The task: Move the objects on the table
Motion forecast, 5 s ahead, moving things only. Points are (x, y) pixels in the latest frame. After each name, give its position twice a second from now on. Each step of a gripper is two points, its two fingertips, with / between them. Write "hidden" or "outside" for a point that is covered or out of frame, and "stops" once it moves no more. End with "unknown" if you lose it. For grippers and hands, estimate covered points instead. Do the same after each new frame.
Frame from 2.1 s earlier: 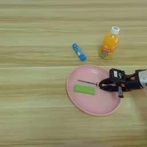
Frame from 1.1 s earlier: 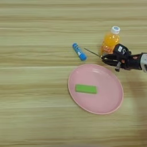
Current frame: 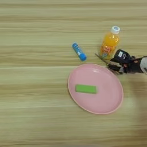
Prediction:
green rectangular block: (86, 89) (86, 89) (86, 89) (86, 89) (86, 89) (86, 89) (86, 87) (94, 79) (106, 67) (117, 58) (122, 62)
black robot gripper: (110, 60)/(107, 65) (109, 50)/(104, 62) (101, 58)/(97, 80) (92, 71)/(92, 93) (86, 81)/(87, 100) (84, 84)/(84, 97) (85, 83)/(84, 92) (93, 75)/(92, 82) (106, 64)/(104, 70) (118, 55)/(114, 61) (123, 59)/(119, 65)

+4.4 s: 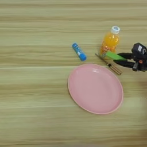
green rectangular block: (116, 57) (121, 61) (127, 65) (129, 67) stops
orange juice bottle: (110, 44) (110, 44) (110, 44) (110, 44) (110, 44) (110, 44) (110, 44) (110, 44) (110, 44) (109, 41) (105, 34)
black robot gripper: (117, 54)/(113, 61) (122, 58)/(118, 64) (127, 62)/(123, 67) (129, 60)/(122, 67) (125, 49)/(114, 59) (122, 42)/(108, 52) (119, 37)/(104, 45) (117, 33)/(103, 40) (115, 31)/(103, 37) (115, 28)/(103, 34) (111, 21)/(99, 28)

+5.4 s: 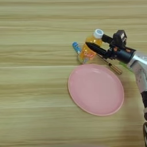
orange juice bottle: (90, 48) (87, 38) (91, 44) (98, 55) (101, 66) (99, 73) stops
black robot gripper: (96, 33)/(85, 42) (90, 21)/(82, 35) (93, 27)/(87, 42) (98, 39)/(93, 52) (98, 50)/(95, 63) (94, 58)/(91, 73) (96, 52)/(91, 69) (103, 35)/(96, 52) (119, 14)/(108, 27) (144, 0)/(127, 0) (143, 8)/(123, 10)

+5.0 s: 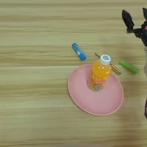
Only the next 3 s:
black robot gripper: (143, 8)/(123, 10) (141, 17)/(121, 23) (136, 33)/(117, 39) (137, 43)/(120, 50) (133, 52)/(118, 60) (133, 58)/(118, 67) (131, 62)/(120, 68)

